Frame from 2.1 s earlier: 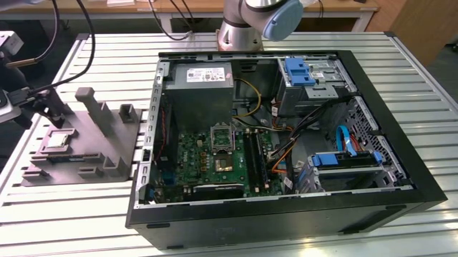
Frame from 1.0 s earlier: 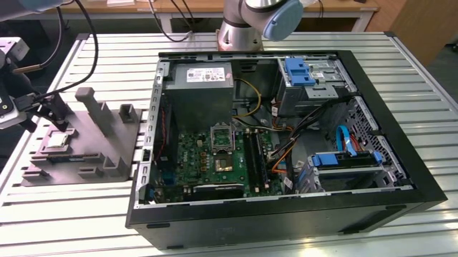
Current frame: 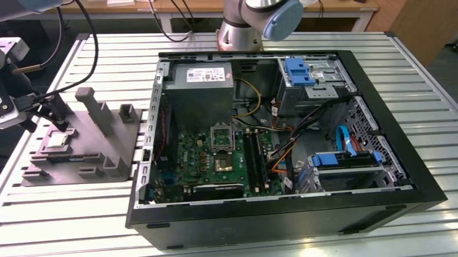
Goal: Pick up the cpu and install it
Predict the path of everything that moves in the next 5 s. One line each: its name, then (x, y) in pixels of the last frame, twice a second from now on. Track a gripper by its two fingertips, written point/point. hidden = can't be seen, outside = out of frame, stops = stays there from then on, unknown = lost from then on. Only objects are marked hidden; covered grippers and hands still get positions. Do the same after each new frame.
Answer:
gripper: (68, 132)/(40, 134) (68, 133)/(41, 134) (70, 137)/(42, 139) (71, 139)/(44, 141) (73, 141)/(46, 142) (74, 142)/(48, 143) stops

